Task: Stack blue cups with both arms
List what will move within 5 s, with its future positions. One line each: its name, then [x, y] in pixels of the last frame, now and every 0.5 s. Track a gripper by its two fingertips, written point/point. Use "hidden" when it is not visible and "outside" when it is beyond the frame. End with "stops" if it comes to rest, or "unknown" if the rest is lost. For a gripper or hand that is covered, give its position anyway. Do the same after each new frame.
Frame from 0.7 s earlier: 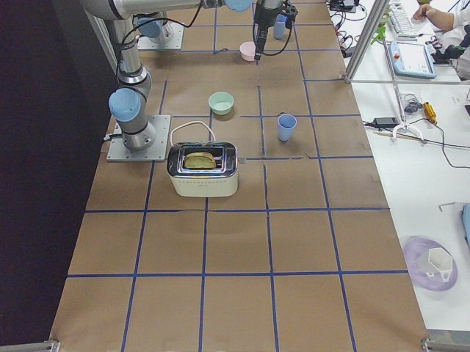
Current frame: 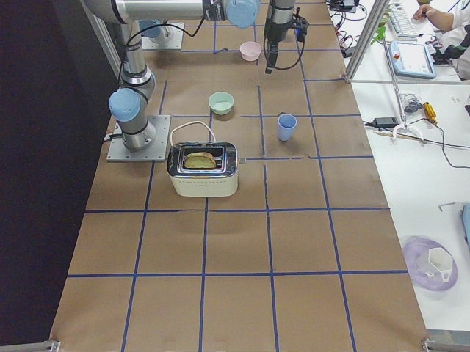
blue cup: [286, 127] [286, 127] [286, 127] [286, 127] [286, 127] [286, 127] [289, 122] [293, 117] [286, 104] [278, 91] [277, 82]
blue cup: hidden hidden hidden [279, 27] [279, 27] [279, 27] [281, 30] [283, 33] [282, 46] [281, 60] hidden
left gripper (near arm): [268, 73]/[269, 70] [277, 94]/[277, 89] [286, 115]/[285, 109] [295, 135]/[292, 128] [294, 138]/[292, 132] [293, 137]/[291, 133] [295, 129]/[294, 125] [297, 121]/[297, 117] [291, 108]/[290, 104] [284, 94]/[284, 91] [282, 86]/[282, 82]
right gripper (far arm): outside outside outside [281, 22]/[281, 18] [279, 27]/[279, 23] [277, 32]/[278, 29] [280, 33]/[281, 30] [283, 34]/[284, 31] [282, 47]/[283, 44] [281, 60]/[281, 57] outside

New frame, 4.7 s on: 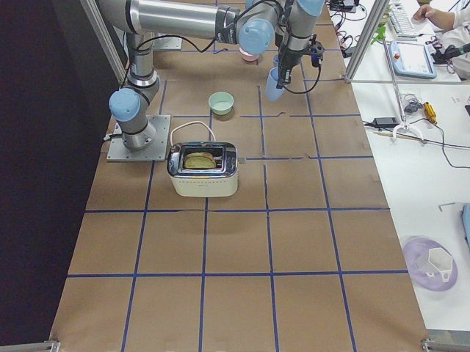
blue cup: [275, 84] [278, 80] [282, 77] [287, 63] [291, 46] [290, 49] [288, 53] [287, 58] [286, 61] stops
left gripper (near arm): [281, 88]/[281, 84] [283, 84]/[283, 80] [286, 79]/[286, 76] [288, 64]/[288, 62] [288, 45]/[288, 42] [287, 48]/[287, 45] [285, 52]/[285, 49] [286, 57]/[286, 53] [288, 57]/[287, 53] [285, 58]/[285, 54] [268, 64]/[268, 60]

